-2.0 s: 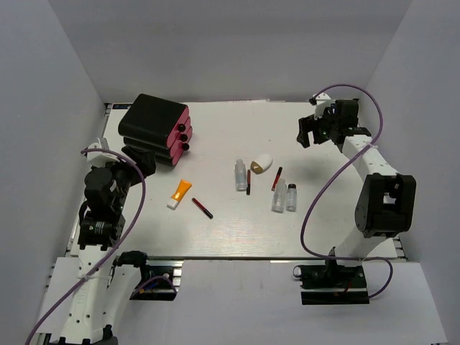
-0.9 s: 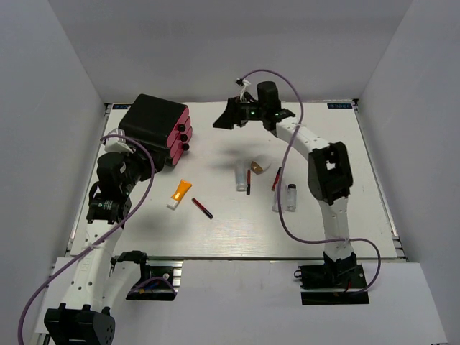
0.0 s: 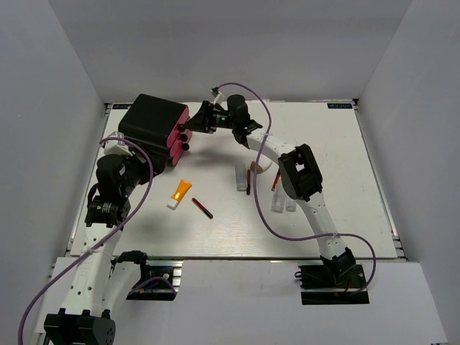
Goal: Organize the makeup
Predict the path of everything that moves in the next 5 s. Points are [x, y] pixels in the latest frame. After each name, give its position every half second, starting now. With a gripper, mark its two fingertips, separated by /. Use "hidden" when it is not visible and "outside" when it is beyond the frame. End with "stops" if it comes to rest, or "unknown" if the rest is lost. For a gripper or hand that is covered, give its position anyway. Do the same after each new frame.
orange tube with white cap: [180, 193] [180, 193] [180, 193] [180, 193] [180, 193] [180, 193] [180, 193] [180, 193] [180, 193] [178, 194] [179, 161]
robot's left gripper: [150, 164]/[165, 156] [150, 165]/[165, 157] [150, 165]/[165, 157] [150, 165]/[165, 156] [150, 162]/[165, 153] [157, 163]/[172, 155] [164, 175]/[180, 169] [171, 188]/[186, 185] [171, 195]/[185, 194] [173, 194]/[181, 193] [174, 173]/[180, 173]
robot's right gripper: [183, 126]/[189, 128] [182, 127]/[188, 129] [177, 127]/[182, 128] [180, 127]/[183, 128] [203, 128]/[205, 129] [206, 129]/[210, 130] [216, 136]/[222, 136] [231, 137]/[234, 135] [244, 137]/[248, 135] [247, 135]/[251, 132] [250, 138]/[253, 136]

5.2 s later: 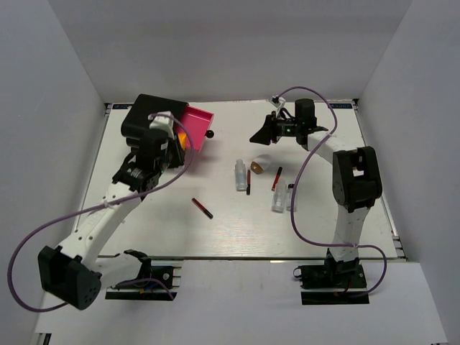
orange tube with white cap: [179, 147] [192, 133] [196, 133] [197, 132] [197, 132] [198, 133] [200, 134] stops
robot's left gripper: [177, 152]/[183, 152] [186, 127]/[193, 126] [180, 114]/[197, 112] [171, 145]/[176, 141] [183, 200]/[193, 189] [190, 199]/[201, 188] [187, 198]/[199, 186] stops
robot's right gripper: [250, 139]/[253, 137] [251, 141]/[255, 138] [252, 143]/[256, 138] [258, 151]/[263, 146] [261, 153]/[268, 146] [267, 161]/[266, 142] [271, 170]/[262, 153] [263, 173]/[253, 156] [262, 170]/[252, 154] [264, 174]/[254, 160] [260, 170]/[256, 158]

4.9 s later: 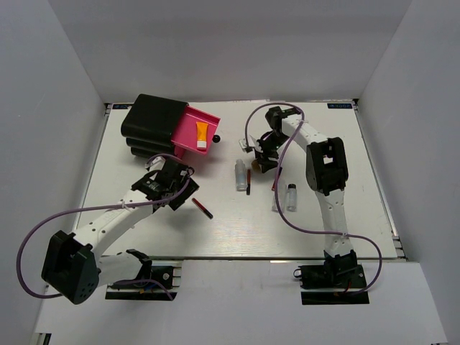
white oval bottle with gold cap: [262, 162] [241, 131] [218, 122] [199, 116] [195, 119] [193, 130] [193, 139] stops
robot's left gripper: [184, 200]/[196, 188] [183, 197]/[195, 185] [179, 197]/[191, 184] [177, 198]/[189, 186] [177, 199]/[189, 187] [176, 200]/[188, 188] [176, 201]/[188, 188] [179, 194]/[184, 189] [184, 131]/[188, 128] [128, 106]/[145, 92] [118, 115]/[135, 102]
robot's right gripper: [262, 172]/[257, 160] [235, 140]/[235, 125] [197, 112]/[201, 98] [189, 126]/[194, 115] [184, 126]/[189, 116] [185, 130]/[191, 119] [185, 131]/[192, 117] [205, 113]/[205, 113] [233, 126]/[233, 126] [231, 128]/[231, 128] [223, 128]/[223, 128]

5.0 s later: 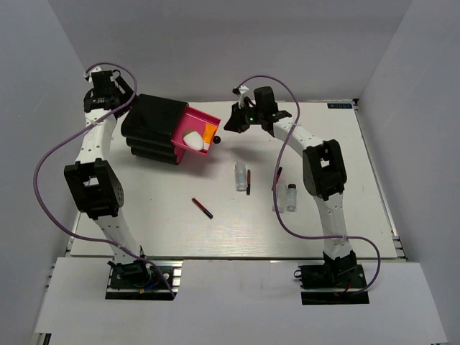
orange tube with white cap: [208, 136] [208, 135] [197, 127] [186, 126] hidden hidden hidden hidden hidden hidden hidden
white oval bottle with gold cap: [193, 139] [192, 139] [182, 132] hidden hidden hidden hidden hidden hidden hidden hidden
robot's left gripper: [117, 114]/[134, 101] [126, 118]/[140, 108] [127, 119]/[141, 109] [129, 119]/[143, 110] [133, 122]/[146, 113] [131, 127]/[145, 113] [131, 130]/[144, 115] [131, 131]/[144, 116] [131, 131]/[143, 116] [120, 135]/[132, 118] [129, 122]/[143, 109]
robot's right gripper: [224, 128]/[224, 128] [216, 132]/[216, 132] [202, 129]/[202, 129] [194, 128]/[194, 128] [187, 132]/[187, 132] [192, 140]/[194, 136] [191, 142]/[195, 134] [190, 145]/[193, 139] [193, 146]/[196, 141] [214, 153]/[216, 148] [224, 155]/[228, 145]

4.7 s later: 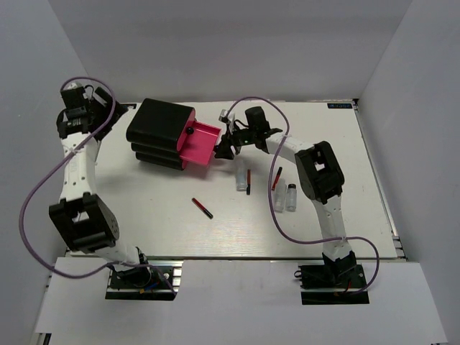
red lip gloss with black cap: [203, 208] [203, 208] [203, 208] [203, 208] [202, 209] [203, 205] [215, 159] [209, 138] [213, 146] stops
robot's left gripper: [111, 126]/[126, 109] [159, 146]/[172, 135] [207, 203]/[220, 198] [198, 212]/[212, 207] [198, 211]/[208, 208] [200, 212]/[203, 211] [215, 153]/[218, 153] [197, 134]/[200, 134] [196, 132]/[207, 132] [246, 139]/[258, 141] [249, 172]/[262, 173]
robot's right gripper: [215, 156]/[218, 147] [240, 151]/[245, 139] [266, 141]/[266, 141] [267, 148]/[267, 148] [267, 148]/[267, 148] [266, 150]/[266, 150] [265, 154]/[267, 153] [265, 156]/[267, 154] [269, 157]/[272, 155] [280, 159]/[285, 157] [281, 160]/[288, 158]

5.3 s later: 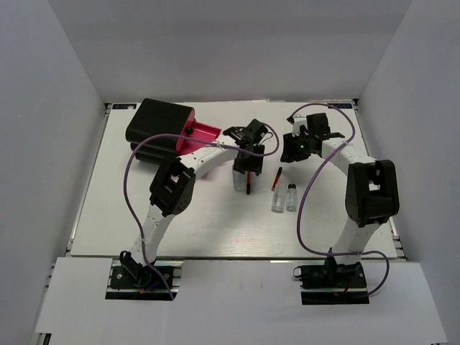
brick-red lip gloss with black cap: [249, 182] [249, 182] [248, 173] [236, 148] [207, 132] [204, 145] [211, 146] stops
red lip gloss with black cap: [277, 179] [277, 179] [277, 179] [277, 179] [277, 179] [277, 179] [277, 179] [276, 180] [275, 180] [260, 164] [230, 127]
clear bottle with blue label: [239, 175] [231, 176] [226, 176] stops
clear bottle with blue label: [279, 196] [279, 196] [279, 196] [279, 196] [279, 196] [279, 196] [279, 196] [279, 196] [289, 199] [296, 201] [294, 200]
small clear bottle with black cap: [291, 198] [291, 198] [291, 198] [291, 198] [291, 198] [291, 198] [291, 198] [291, 198] [301, 200] stops
robot's left gripper: [245, 173]/[257, 174] [244, 178]/[254, 179] [248, 177]/[251, 177] [229, 126]/[231, 126] [203, 125]/[206, 125] [195, 130]/[205, 130] [200, 129]/[212, 128] [195, 144]/[208, 142] [191, 153]/[203, 150] [190, 160]/[202, 156] [186, 165]/[198, 161]
robot's right gripper: [282, 160]/[288, 158] [283, 160]/[289, 158] [282, 160]/[289, 158] [281, 160]/[289, 158] [281, 161]/[287, 159] [281, 160]/[288, 158] [278, 169]/[284, 168] [275, 170]/[280, 169] [270, 170]/[272, 170] [257, 152]/[258, 152] [213, 115]/[214, 114]

